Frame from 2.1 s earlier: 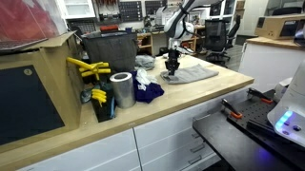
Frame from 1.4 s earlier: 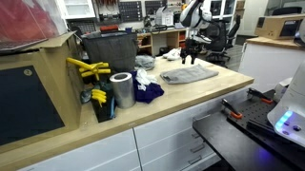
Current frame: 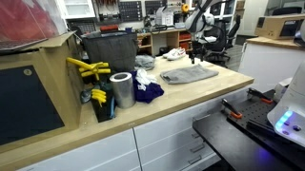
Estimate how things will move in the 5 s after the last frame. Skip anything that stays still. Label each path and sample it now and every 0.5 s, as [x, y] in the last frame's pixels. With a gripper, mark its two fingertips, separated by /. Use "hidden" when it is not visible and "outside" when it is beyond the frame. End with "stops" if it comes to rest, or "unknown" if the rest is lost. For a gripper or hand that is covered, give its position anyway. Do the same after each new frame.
gripper: [202, 62]/[194, 64] [202, 61]/[194, 63] [202, 60]/[195, 63] [203, 62]/[195, 65] [200, 65]/[196, 66] [198, 65]/[198, 65] [196, 64]/[196, 64] [195, 64]/[195, 64] [196, 63]/[195, 63] [199, 64]/[199, 65] [210, 68]/[210, 68]

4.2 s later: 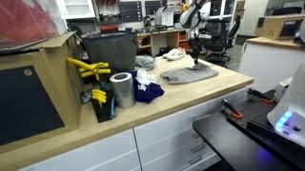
grey towel: [189, 74] [190, 75] [190, 75] [190, 75] [191, 75] [192, 75] [193, 75] [194, 75] [197, 77] stops
gripper: [196, 64]/[196, 64] [203, 65]/[203, 65] [212, 69]/[213, 70] [218, 73]/[219, 73] [226, 72]/[226, 72] [228, 72]/[229, 72] [232, 75]/[233, 75] [234, 75]/[236, 75] [230, 70]/[242, 69] [220, 63]/[232, 64] [205, 65]/[209, 66]

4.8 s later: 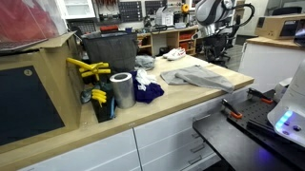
grey towel: [197, 77] [197, 77] [197, 77] [197, 77] [197, 77] [197, 77] [197, 77] [197, 77] [195, 76] [192, 75] [187, 75]
gripper: [210, 63]/[217, 64] [199, 67]/[199, 68] [190, 68]/[185, 67] [183, 70]/[175, 68] [175, 70]/[173, 70] [173, 74]/[173, 74] [175, 74]/[175, 74] [177, 71]/[177, 71] [176, 70]/[176, 70] [168, 71]/[168, 71] [164, 71]/[162, 71]

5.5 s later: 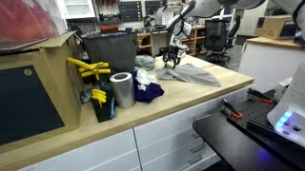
gripper: [173, 70]/[166, 68] [179, 67]/[170, 63] [178, 69]/[169, 65] [173, 70]/[169, 68] [172, 72]/[171, 72] [172, 71]/[172, 71] [176, 72]/[172, 71] [176, 73]/[170, 72] [172, 74]/[171, 74] [172, 72]/[172, 72] [176, 71]/[175, 71]

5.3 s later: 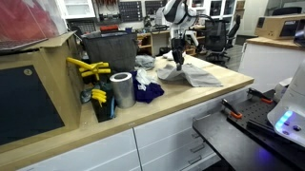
gripper: [179, 71]/[179, 71] [186, 70]/[184, 67] [189, 72]/[185, 69] [197, 82]/[195, 82] [198, 84]/[198, 84] [201, 84]/[201, 84] [207, 89]/[207, 89] [208, 89]/[206, 90] [202, 74]/[196, 77] [194, 67]/[184, 68] [184, 65]/[174, 65]

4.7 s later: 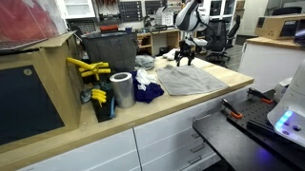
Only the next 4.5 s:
gripper: [189, 66]/[179, 66] [180, 64]/[171, 64] [173, 66]/[170, 65] [167, 70]/[167, 69] [165, 71]/[165, 71] [161, 72]/[161, 72] [160, 72]/[158, 71] [171, 66]/[163, 64] [187, 64]/[177, 62] [202, 59]/[191, 59]

